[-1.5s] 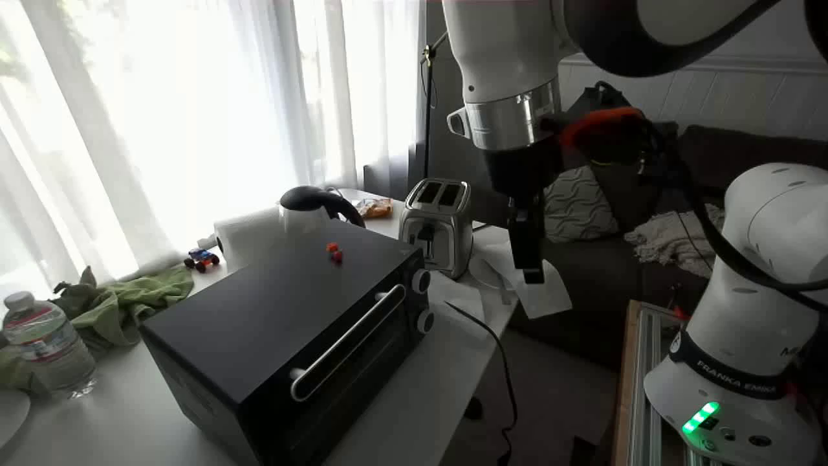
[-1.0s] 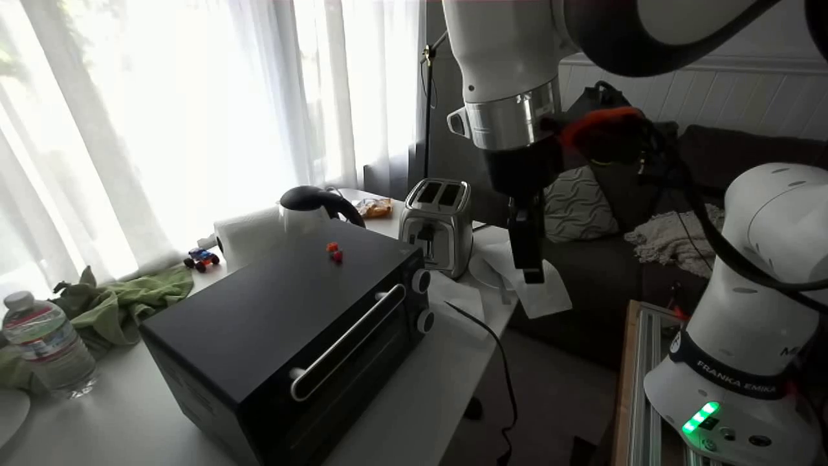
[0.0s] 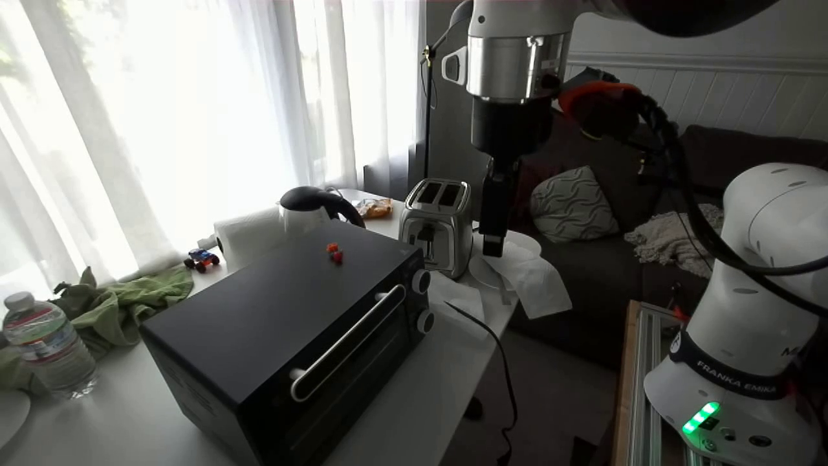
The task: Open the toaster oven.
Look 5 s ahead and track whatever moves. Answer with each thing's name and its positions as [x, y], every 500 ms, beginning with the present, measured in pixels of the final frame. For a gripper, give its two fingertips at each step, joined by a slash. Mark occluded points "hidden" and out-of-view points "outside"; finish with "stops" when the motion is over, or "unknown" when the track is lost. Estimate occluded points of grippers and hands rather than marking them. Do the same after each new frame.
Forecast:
gripper: [501, 212]/[491, 250] [501, 212]/[491, 250] [502, 215]/[491, 253] [511, 235]/[482, 268] [472, 253]/[431, 275] [439, 268]/[394, 281] [427, 274]/[385, 286] [427, 283]/[384, 291] [426, 300]/[379, 300] [428, 303]/[379, 302] [439, 306]/[390, 308]

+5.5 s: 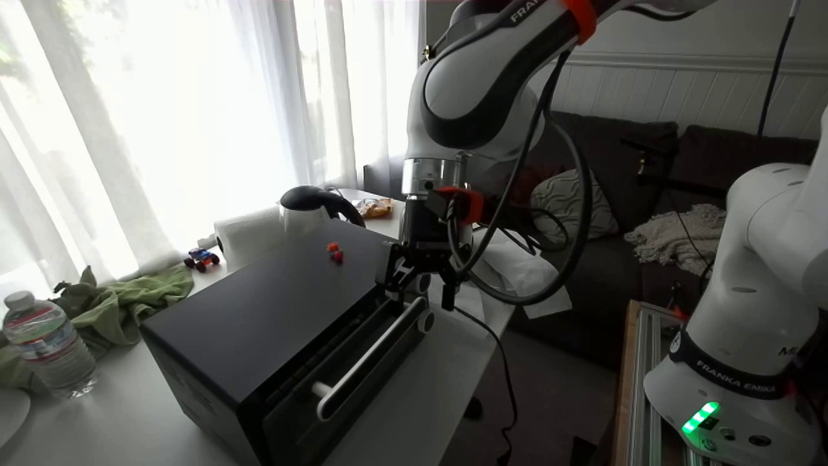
toaster oven glass door with handle: [358, 375] [364, 379] [364, 379] [359, 375] [362, 378] [368, 385] [375, 391] [370, 387] [367, 384] [372, 388] [387, 399]
gripper: [447, 309]/[400, 317] [451, 311]/[409, 326] [444, 309]/[409, 330] [431, 314]/[391, 326] [444, 325]/[408, 337] [453, 327]/[422, 345] [448, 321]/[419, 342] [435, 315]/[410, 336] [436, 327]/[407, 341] [451, 337]/[420, 351] [472, 352]/[441, 371]

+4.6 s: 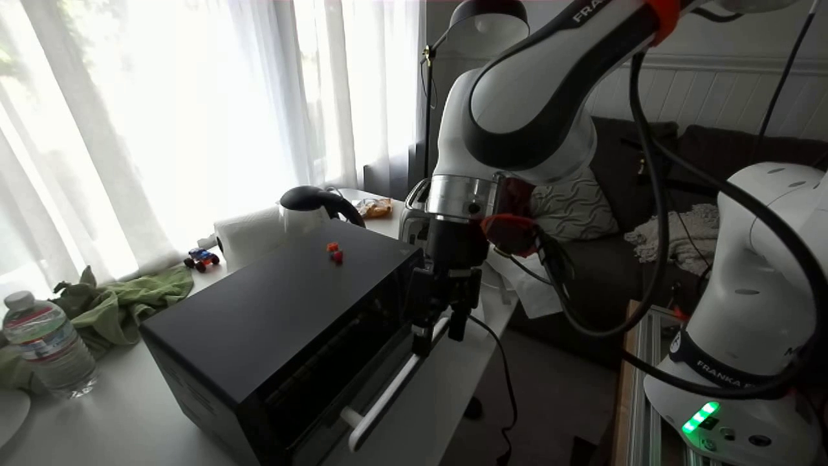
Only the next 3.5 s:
toaster oven glass door with handle: [374, 390] [390, 401] [406, 413] [420, 424] [425, 430] stops
gripper: [455, 339]/[423, 354] [475, 354]/[445, 375] [493, 362]/[471, 389] [504, 360]/[492, 387] [510, 356]/[500, 382] [498, 323]/[487, 347] [500, 287]/[488, 311] [504, 274]/[491, 298]

